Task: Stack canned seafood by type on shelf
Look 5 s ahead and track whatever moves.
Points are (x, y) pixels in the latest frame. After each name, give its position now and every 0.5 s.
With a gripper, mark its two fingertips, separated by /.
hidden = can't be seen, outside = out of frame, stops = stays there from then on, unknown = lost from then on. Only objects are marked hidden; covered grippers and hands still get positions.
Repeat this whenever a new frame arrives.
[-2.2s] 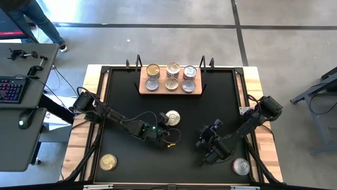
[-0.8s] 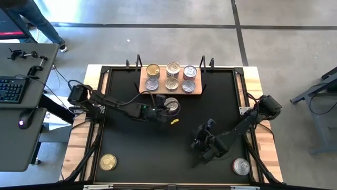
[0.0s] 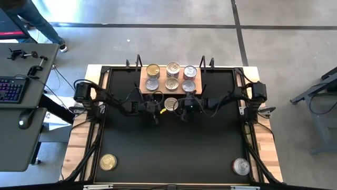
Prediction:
pale gold can with purple label: (171, 105) (171, 109) (167, 108) (167, 105) (170, 110) (170, 115) (169, 117) (168, 120) (171, 102) (169, 85) (169, 81)
left gripper: (163, 112)/(162, 101) (165, 117)/(164, 104) (166, 116)/(163, 103) (167, 112)/(164, 100) (170, 116)/(168, 105) (168, 120)/(167, 110) (166, 122)/(165, 112) (163, 125)/(164, 114) (150, 136)/(154, 125) (146, 141)/(151, 131) (145, 142)/(151, 132)
right gripper: (177, 112)/(179, 100) (176, 117)/(177, 104) (170, 116)/(173, 103) (166, 112)/(170, 101) (167, 116)/(170, 105) (166, 120)/(170, 109) (166, 122)/(170, 112) (166, 125)/(169, 114) (168, 107)/(173, 97) (166, 90)/(173, 81) (166, 86)/(173, 77)

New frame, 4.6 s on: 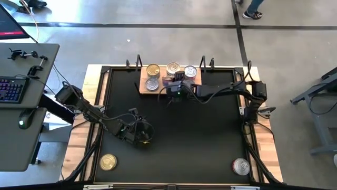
silver can with pink label: (241, 167) (241, 167) (241, 167) (241, 167) (241, 167) (241, 167) (241, 167) hidden hidden (186, 137) (184, 135)
left gripper: (145, 142)/(151, 132) (145, 142)/(151, 132) (145, 142)/(151, 132) (145, 142)/(151, 132) (145, 142)/(151, 132) (145, 141)/(151, 131) (148, 138)/(151, 127) (153, 132)/(154, 120) (153, 132)/(154, 120) (154, 132)/(156, 121) (158, 137)/(160, 126)
right gripper: (166, 87)/(173, 78) (166, 86)/(173, 77) (166, 86)/(174, 77) (167, 87)/(175, 77) (169, 93)/(178, 83) (173, 108)/(182, 97) (207, 147)/(211, 134) (227, 164)/(228, 152) (205, 153)/(207, 140) (188, 143)/(189, 130) (187, 142)/(188, 131)

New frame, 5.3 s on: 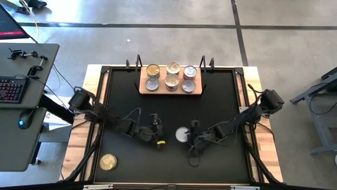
silver can with pink label: (182, 135) (181, 127) (180, 119) (179, 111) stops
left gripper: (160, 139)/(163, 129) (159, 140)/(162, 130) (158, 141)/(161, 131) (157, 142)/(160, 132) (156, 142)/(160, 132) (157, 140)/(160, 130) (160, 134)/(162, 125) (162, 129)/(164, 119) (166, 122)/(167, 113) (170, 115)/(170, 106) (173, 112)/(172, 103)
right gripper: (186, 142)/(187, 131) (184, 134)/(185, 125) (182, 126)/(182, 119) (180, 118)/(180, 113) (181, 119)/(182, 114) (182, 119)/(184, 113) (184, 117)/(185, 110) (185, 116)/(186, 107) stops

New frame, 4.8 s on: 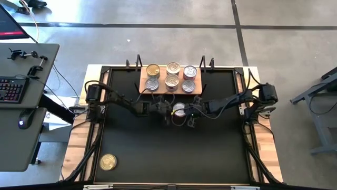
silver can with pink label: (179, 110) (180, 111) (181, 112) (181, 115) (181, 118) (176, 119) (175, 117) (176, 115) (175, 113) (175, 113) (180, 103)
left gripper: (172, 111)/(172, 102) (173, 113)/(173, 104) (174, 114)/(174, 106) (175, 116)/(174, 107) (175, 120)/(175, 112) (174, 125)/(174, 115) (172, 124)/(174, 113) (172, 121)/(173, 110) (172, 120)/(172, 108) (169, 123)/(170, 111) (162, 132)/(166, 121)
right gripper: (185, 116)/(186, 107) (186, 118)/(188, 108) (188, 119)/(189, 109) (186, 122)/(188, 111) (182, 125)/(185, 112) (177, 125)/(180, 113) (176, 123)/(179, 112) (175, 120)/(180, 110) (175, 119)/(179, 108) (173, 118)/(178, 107) (178, 109)/(184, 98)

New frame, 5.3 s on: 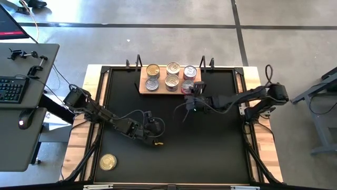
gold can with green label: (108, 162) (108, 162) (108, 162) (108, 162) (108, 162) (114, 156) (142, 128) (156, 114) (159, 110) (162, 106) (163, 112)
left gripper: (158, 139)/(162, 128) (158, 139)/(162, 128) (158, 139)/(162, 128) (158, 139)/(162, 129) (130, 154)/(137, 144) (113, 163)/(121, 153) (139, 148)/(141, 139) (152, 136)/(152, 128) (158, 126)/(156, 119) (164, 115)/(161, 109) (163, 122)/(160, 115)
right gripper: (185, 94)/(192, 84) (184, 88)/(193, 79) (183, 90)/(195, 79) (183, 100)/(194, 90) (177, 120)/(184, 108) (171, 135)/(175, 122) (170, 133)/(174, 120) (172, 134)/(176, 121) (174, 135)/(179, 123) (176, 137)/(182, 125) (174, 135)/(178, 123)

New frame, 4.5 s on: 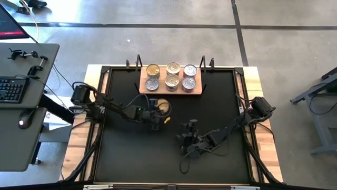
gold can with green label: (162, 106) (163, 112) (164, 119) (165, 125) (163, 126) (163, 128) (163, 128) (161, 130) (154, 98) (152, 85) (152, 85)
left gripper: (164, 115)/(161, 109) (163, 122)/(160, 115) (162, 129)/(160, 121) (161, 134)/(160, 125) (158, 136)/(158, 127) (161, 135)/(160, 124) (165, 133)/(163, 122) (164, 136)/(157, 126) (160, 102)/(149, 96) (158, 89)/(146, 83) (158, 88)/(146, 83)
right gripper: (176, 137)/(182, 125) (174, 135)/(178, 123) (172, 132)/(174, 121) (169, 131)/(170, 120) (166, 131)/(168, 122) (165, 132)/(167, 123) (166, 132)/(168, 122) (171, 133)/(172, 121) (182, 138)/(184, 126) stops

